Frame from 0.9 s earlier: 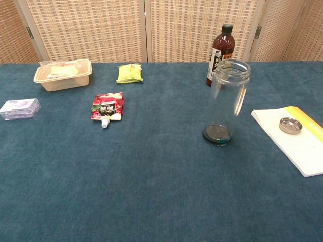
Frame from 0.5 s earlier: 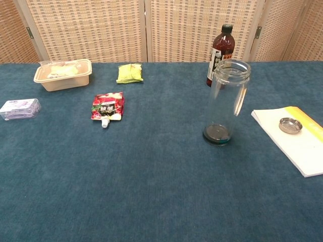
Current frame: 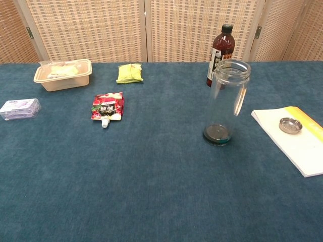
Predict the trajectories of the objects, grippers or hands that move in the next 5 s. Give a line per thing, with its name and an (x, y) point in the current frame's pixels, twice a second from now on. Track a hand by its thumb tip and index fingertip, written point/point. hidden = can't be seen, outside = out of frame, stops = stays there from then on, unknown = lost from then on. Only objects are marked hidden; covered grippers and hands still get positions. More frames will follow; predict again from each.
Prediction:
small round metal tea strainer: (291, 126) (291, 126) (291, 126) (291, 126) (291, 126) (290, 126) (288, 123) (284, 107) (274, 75) (254, 52) (237, 58)
five-fingered robot hand: outside outside outside (308, 121)/(299, 111) (300, 123)/(293, 116) (296, 126)/(293, 123) (292, 120)/(291, 117) (288, 102)/(287, 99) (278, 68)/(277, 65) (258, 42)/(257, 39) (239, 49)/(238, 45)

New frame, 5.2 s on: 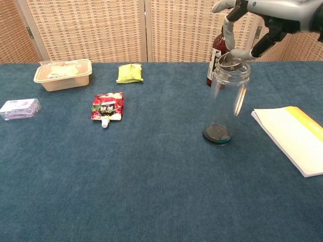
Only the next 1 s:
small round metal tea strainer: (231, 62) (233, 70) (233, 70)
five-fingered robot hand: (233, 52)/(231, 49) (245, 63)/(229, 48) (269, 48)/(244, 22)

